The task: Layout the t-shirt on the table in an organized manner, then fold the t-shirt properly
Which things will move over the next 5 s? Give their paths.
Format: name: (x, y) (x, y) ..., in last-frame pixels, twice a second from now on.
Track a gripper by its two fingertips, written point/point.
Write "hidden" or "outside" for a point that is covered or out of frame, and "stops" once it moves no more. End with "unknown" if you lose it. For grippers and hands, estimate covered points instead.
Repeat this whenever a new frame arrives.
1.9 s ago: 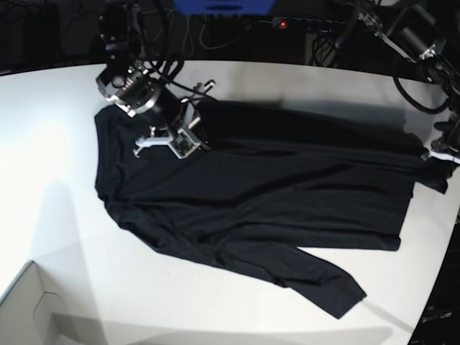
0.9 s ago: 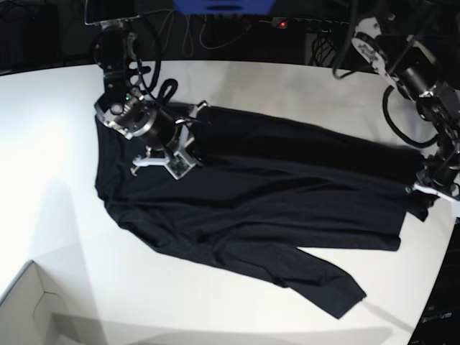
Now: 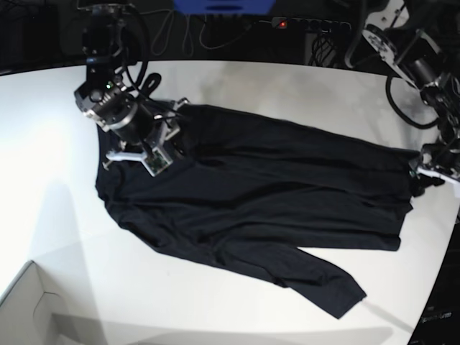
black long-sleeved t-shirt: (252, 193) (251, 193) (250, 192) (250, 192) (254, 190) (261, 180) (265, 163) (266, 153) (266, 149) stops
robot's left gripper: (431, 184)/(413, 192) (419, 170)/(402, 180) (416, 174)/(401, 185) (409, 177)/(404, 181) (412, 172)/(411, 173) (421, 161)/(420, 162) (428, 137)/(427, 138) (433, 119)/(431, 119) (435, 111)/(426, 114) (439, 116)/(429, 120) outside/(453, 168)
robot's right gripper: (177, 154)/(161, 165) (176, 125)/(153, 141) (160, 114)/(136, 129) (147, 106)/(122, 119) (150, 106)/(126, 119) (140, 106)/(138, 107) (131, 79)/(129, 81) (130, 64)/(127, 65) (129, 64)/(127, 66) (127, 63)/(108, 76) (106, 98)/(85, 108)

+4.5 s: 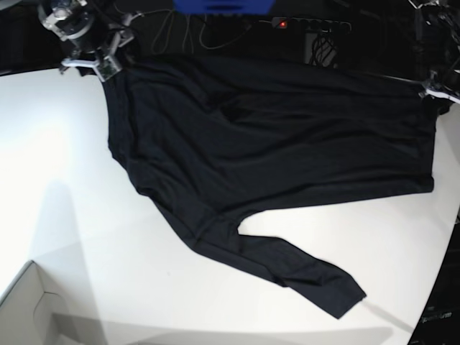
robot's left gripper: (439, 116)/(429, 120) outside/(453, 168) (439, 189)/(430, 196) (445, 183)/(437, 191) (431, 186)/(422, 193) (440, 184)/(431, 192) (437, 176)/(429, 185) (438, 176)/(429, 185) (434, 181)/(433, 181) (447, 192)/(447, 193) (444, 183)/(444, 183)
robot's right gripper: (127, 63)/(108, 76) (106, 98)/(85, 108) (106, 104)/(85, 114) (106, 108)/(84, 118) (106, 107)/(84, 116) (105, 111)/(84, 121) (105, 111)/(83, 121) (103, 112)/(81, 122) (103, 112)/(81, 122) (103, 112)/(81, 122) (105, 149)/(82, 158)

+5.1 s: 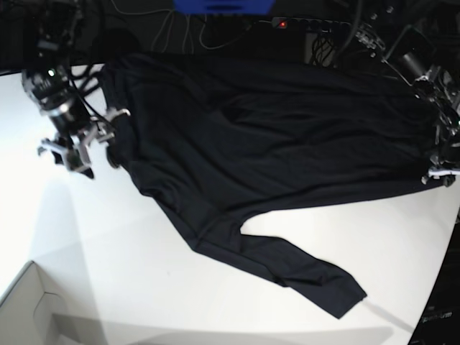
black long-sleeved t-shirt: (267, 148) (267, 148) (267, 148) (266, 147) (262, 143) (257, 139) (257, 129) (256, 123) (255, 121) stops
robot's left gripper: (446, 185)/(445, 185) (444, 181)/(444, 181) (444, 180)/(444, 181) (444, 181)/(444, 181) (444, 184)/(444, 184) (451, 183)/(451, 183) (454, 164)/(454, 164) (453, 149)/(453, 149) (458, 138)/(458, 138) (445, 120)/(445, 120) (446, 115)/(439, 122)
robot's right gripper: (114, 165)/(91, 173) (177, 218)/(156, 227) (186, 229)/(167, 232) (193, 222)/(191, 222) (170, 226)/(169, 227) (152, 201)/(150, 202) (153, 161)/(151, 162) (161, 116)/(160, 117) (168, 93)/(167, 94) (182, 76)/(181, 78) (179, 65)/(168, 73)

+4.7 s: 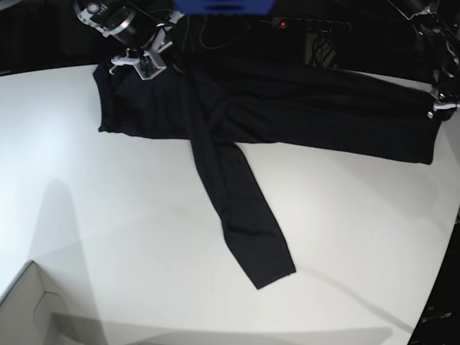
black long-sleeved t-shirt: (254, 119) (254, 119) (254, 119) (254, 119) (254, 119) (254, 119) (258, 117) (262, 114) (264, 109) stops
robot's left gripper: (444, 119)/(443, 119) (451, 118)/(442, 127) outside/(459, 151) (312, 203)/(296, 204) (242, 211)/(225, 210) (226, 212)/(214, 211) (232, 221)/(232, 221) (323, 212)/(323, 212) (406, 153)/(406, 153) (404, 136)/(404, 136) (405, 137)/(405, 138)
robot's right gripper: (182, 70)/(180, 71) (175, 74)/(162, 83) (174, 91)/(155, 103) (131, 114)/(110, 121) (125, 105)/(104, 112) (125, 105)/(104, 111) (125, 108)/(105, 114) (126, 107)/(106, 114) (148, 107)/(128, 115) (162, 126)/(141, 135) (175, 139)/(156, 153)

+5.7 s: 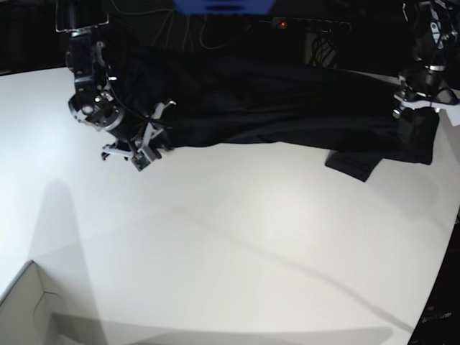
robot's left gripper: (405, 139)/(405, 140) (405, 139)/(405, 139) (405, 138)/(405, 138) (405, 138)/(404, 138) (405, 138)/(404, 139) (404, 139)/(404, 139) (388, 123)/(387, 124) (399, 113)/(386, 128) (414, 175)/(394, 189) (379, 173)/(355, 182) (362, 180)/(361, 180)
robot's right gripper: (169, 148)/(157, 156) (162, 143)/(161, 143) (141, 132)/(140, 133) (146, 102)/(145, 102) (138, 88)/(137, 89) (137, 87)/(125, 95) (146, 110)/(133, 117) (152, 108)/(138, 116) (150, 107)/(137, 115) stops

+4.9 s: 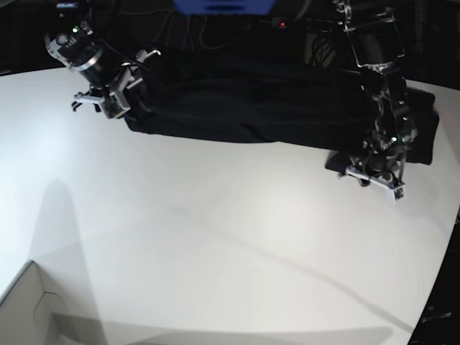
robot's left gripper: (365, 179)/(359, 182) (392, 191)/(391, 191) (449, 148)/(448, 149) (440, 151)/(439, 152) (441, 158)/(440, 159) (437, 145)/(434, 148) (454, 148)/(440, 159) (440, 124)/(427, 133) (438, 131)/(425, 140) (453, 131)/(440, 140) (453, 131)/(440, 141)
robot's right gripper: (147, 108)/(134, 116) (147, 108)/(134, 115) (153, 107)/(139, 115) (161, 103)/(148, 111) (160, 103)/(147, 111) (161, 100)/(148, 108) (161, 100)/(148, 109) (160, 102)/(147, 111) (161, 102)/(148, 110) (174, 97)/(150, 109) (165, 124)/(142, 134)

